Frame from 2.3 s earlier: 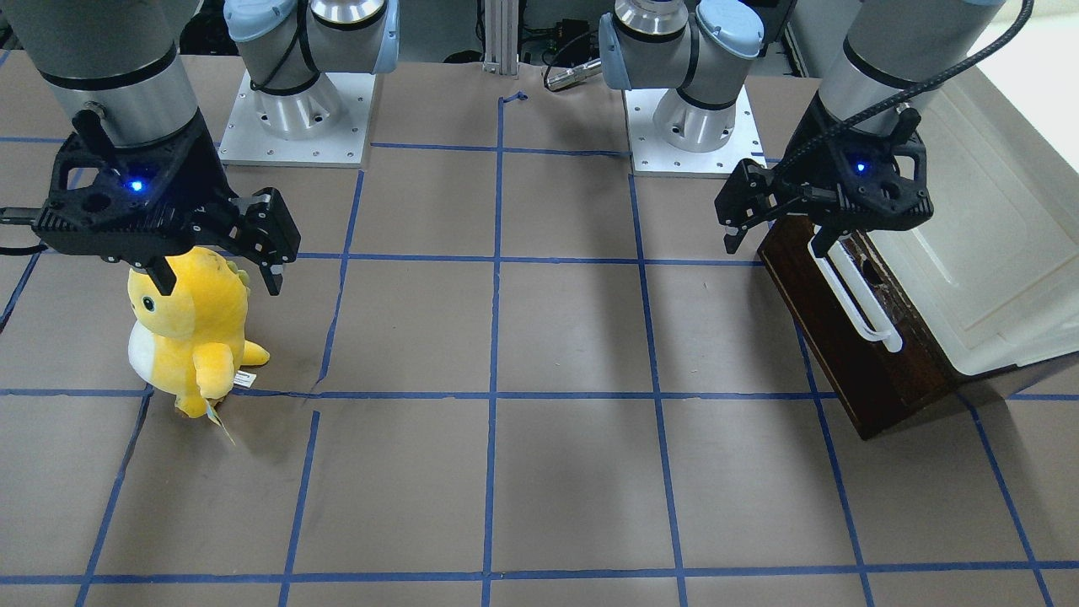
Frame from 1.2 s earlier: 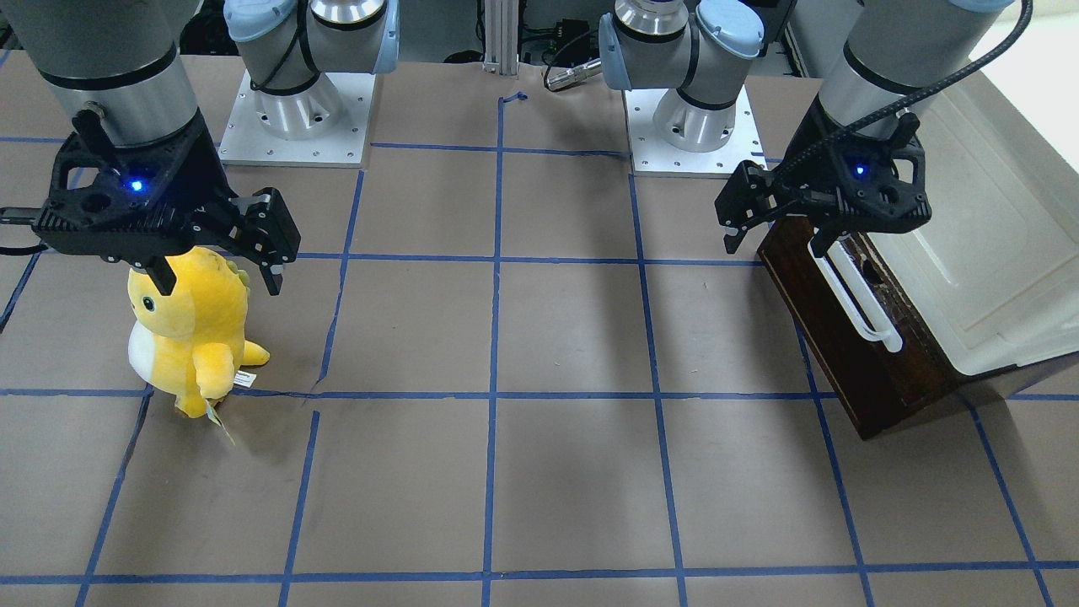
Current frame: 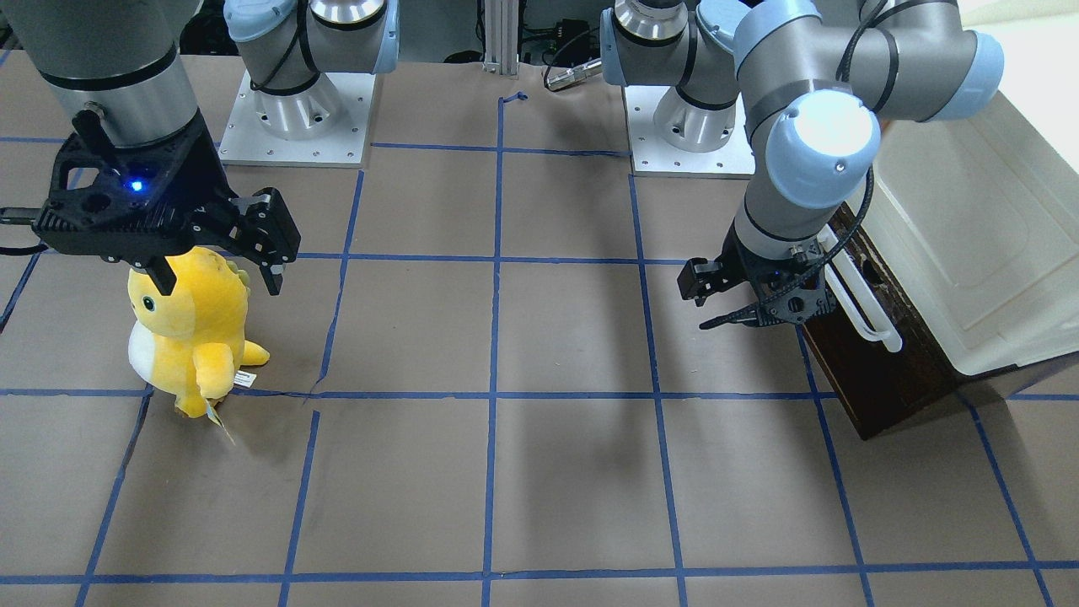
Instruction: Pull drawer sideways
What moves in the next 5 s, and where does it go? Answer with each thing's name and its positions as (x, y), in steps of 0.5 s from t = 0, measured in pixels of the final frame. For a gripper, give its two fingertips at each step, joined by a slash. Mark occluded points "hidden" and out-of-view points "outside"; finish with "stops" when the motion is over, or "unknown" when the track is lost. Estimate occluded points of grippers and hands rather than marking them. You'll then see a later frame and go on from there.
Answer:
robot's left gripper: (767, 285)/(701, 299) (781, 289)/(719, 312) (815, 284)/(754, 304) (835, 277)/(776, 293) (861, 282)/(804, 294) (865, 286)/(809, 297) (876, 284)/(820, 299) (877, 285)/(822, 300) (866, 286)/(833, 295) (859, 289)/(840, 294) (855, 292)/(839, 296)

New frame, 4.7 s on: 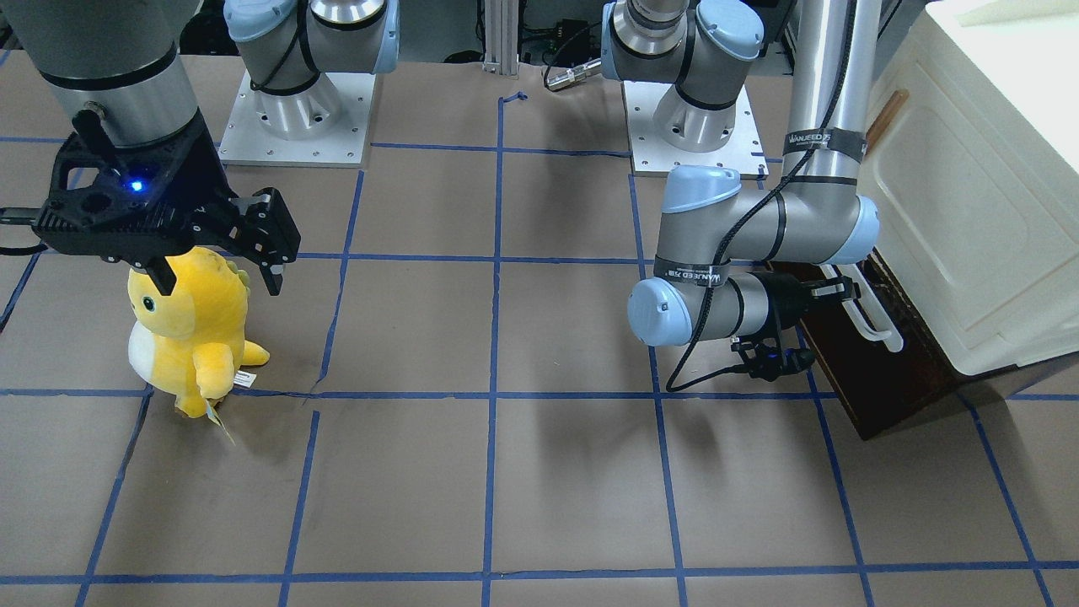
dark wooden drawer with white handle: (897, 303) (895, 303) (889, 304) (882, 305) (875, 305) (866, 305) (858, 305) stops
robot's left gripper: (857, 290)/(841, 294) (854, 293)/(839, 297) (847, 295)/(832, 298) (835, 297)/(821, 300) (823, 299)/(809, 303) (808, 302)/(795, 305) (799, 302)/(785, 305) (789, 302)/(776, 305) stops

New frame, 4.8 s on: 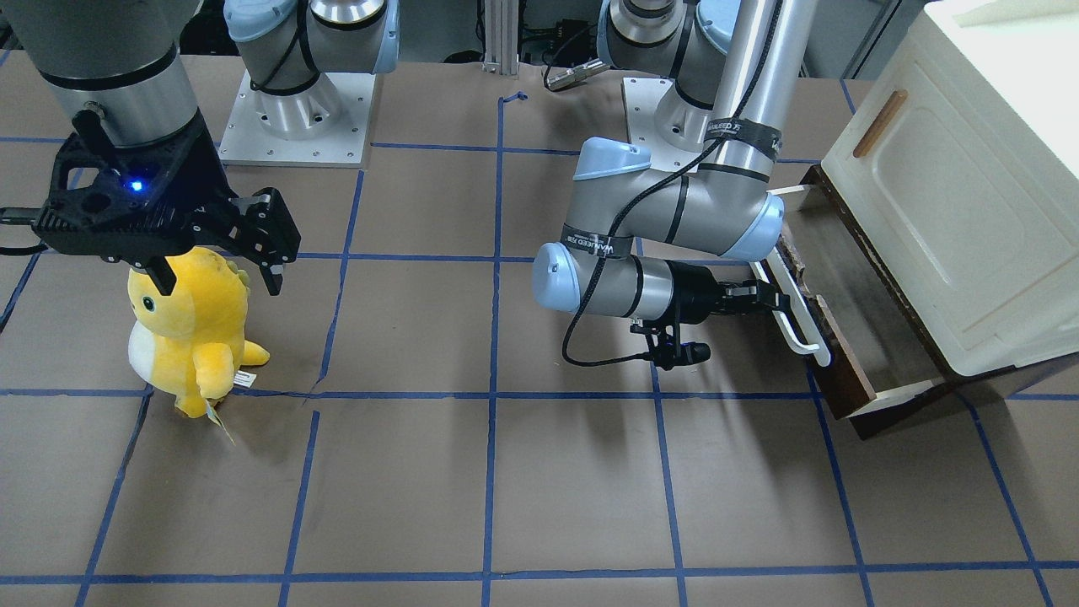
robot's left gripper: (789, 303)/(776, 306) (788, 304)/(775, 307) (784, 305)/(772, 307) (781, 305)/(769, 307) (781, 305)/(769, 307) (781, 306)/(769, 308) (780, 306)/(767, 308) (772, 306)/(760, 309) (768, 307)/(756, 309) (787, 293)/(743, 305) (841, 249)/(768, 276)

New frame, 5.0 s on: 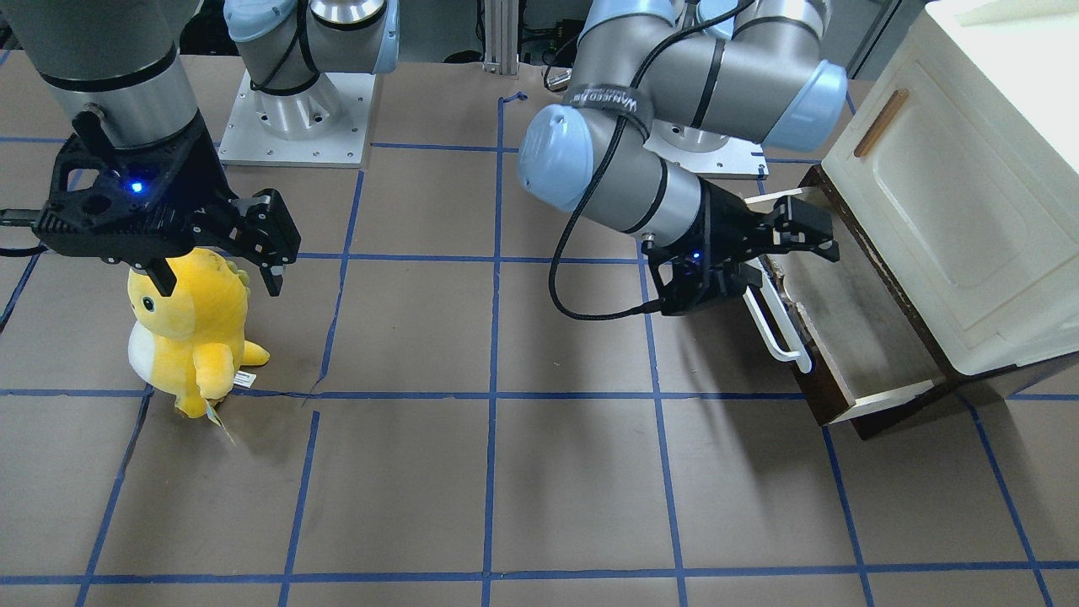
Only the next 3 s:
robot's left gripper: (834, 254)/(765, 280) (865, 200)/(777, 237) (855, 199)/(777, 228) (845, 234)/(764, 257) (791, 230)/(709, 242) stops

